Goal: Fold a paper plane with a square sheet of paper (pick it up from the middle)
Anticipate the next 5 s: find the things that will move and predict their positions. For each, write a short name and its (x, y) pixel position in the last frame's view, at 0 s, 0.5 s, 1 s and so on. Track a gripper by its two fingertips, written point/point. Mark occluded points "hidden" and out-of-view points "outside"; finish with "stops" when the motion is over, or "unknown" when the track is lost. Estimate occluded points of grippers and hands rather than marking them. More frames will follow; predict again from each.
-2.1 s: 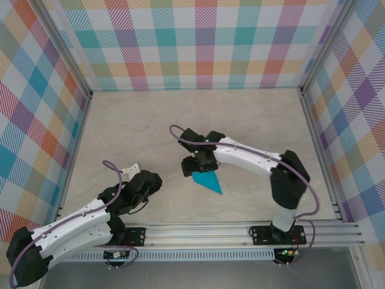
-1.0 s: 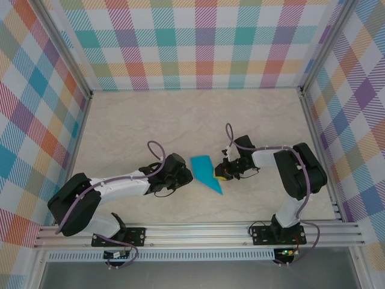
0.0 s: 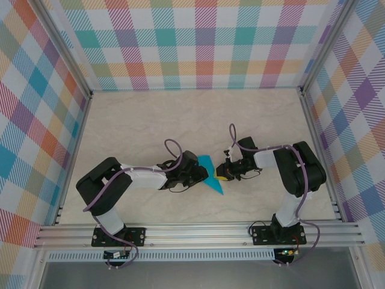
robot's left gripper: (201, 179)/(207, 176) (205, 175)/(205, 175) (202, 174)/(202, 174) (203, 173)/(203, 173) (203, 173)/(203, 173) (201, 174)/(201, 174) (200, 173)/(200, 173) (200, 172)/(200, 172) (200, 172)/(201, 171) (191, 170)/(200, 164) (183, 167)/(193, 161)
robot's right gripper: (214, 176)/(215, 177) (217, 173)/(219, 174) (214, 182)/(220, 180) (210, 186)/(216, 181) (206, 184)/(211, 179) (205, 184)/(210, 178) (204, 187)/(209, 180) (205, 184)/(208, 180) (205, 183)/(207, 181) stops

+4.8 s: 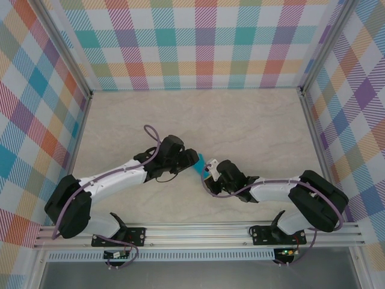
folded blue paper: (203, 169) (203, 169) (204, 169) (205, 167) (207, 166) (209, 166) (210, 166) (210, 166) stops
robot's left gripper: (186, 164)/(196, 159) (181, 171)/(191, 165) (181, 173)/(191, 167) (190, 173)/(196, 169) (203, 169)/(208, 166) (207, 168)/(212, 165) (210, 167)/(214, 165) (209, 160)/(216, 157) (211, 169)/(218, 166) (215, 168)/(221, 165) (216, 169)/(222, 166)
robot's right gripper: (205, 180)/(205, 180) (207, 181)/(207, 181) (209, 180)/(209, 180) (212, 176)/(212, 176) (213, 177)/(213, 177) (214, 177)/(214, 177) (215, 178)/(215, 178) (216, 176)/(216, 176) stops

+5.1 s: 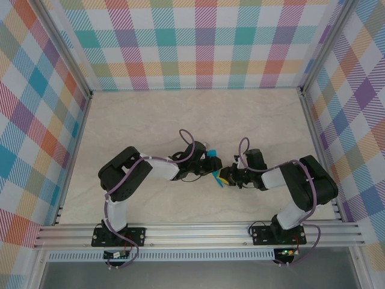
robot's right gripper: (217, 176)/(218, 177) (220, 181)/(220, 181) (221, 182)/(222, 183) (223, 184)/(223, 184) (224, 183)/(227, 185) (221, 181)/(226, 184) (224, 184)/(225, 185) (226, 183)/(227, 183) (218, 180)/(218, 180) (220, 183)/(221, 184) (222, 184)/(222, 184)

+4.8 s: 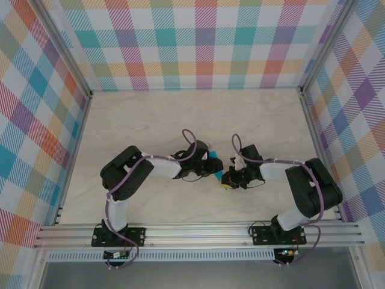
robot's right gripper: (221, 184)/(221, 184) (225, 186)/(225, 186) (226, 186)/(226, 186) (224, 179)/(227, 181) (222, 181)/(227, 184) (223, 183)/(226, 184) (223, 183)/(226, 184) (221, 182)/(226, 184) (221, 183)/(226, 184) (224, 184)/(226, 184) (226, 176)/(226, 176)

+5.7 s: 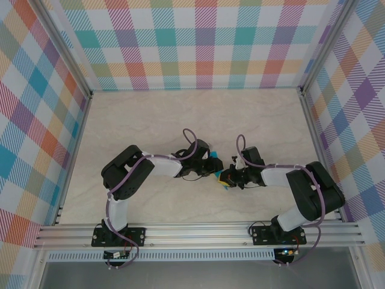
robot's left gripper: (218, 171)/(223, 169) (217, 170)/(223, 168) (213, 161)/(221, 160) (212, 163)/(219, 162) (210, 161)/(217, 160) (206, 156)/(213, 154) (204, 154)/(210, 152) (199, 142)/(205, 140) (219, 158)/(224, 157) (220, 164)/(226, 164) (220, 164)/(226, 164)

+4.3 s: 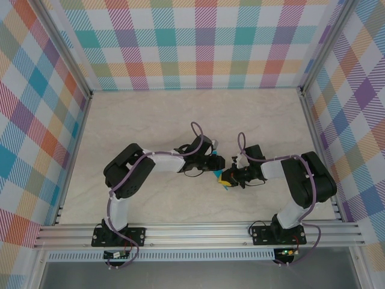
robot's left gripper: (218, 165)/(224, 165) (220, 164)/(226, 164) (220, 164)/(226, 164) (221, 165)/(226, 164) (221, 165)/(226, 164) (221, 164)/(227, 164) (217, 150)/(223, 149) (214, 156)/(218, 156) (210, 156)/(214, 155) (206, 151)/(210, 150) (202, 143)/(206, 142)
robot's right gripper: (219, 181)/(219, 181) (221, 177)/(221, 177) (222, 181)/(222, 181) (229, 192)/(229, 192) (224, 176)/(224, 176) stops

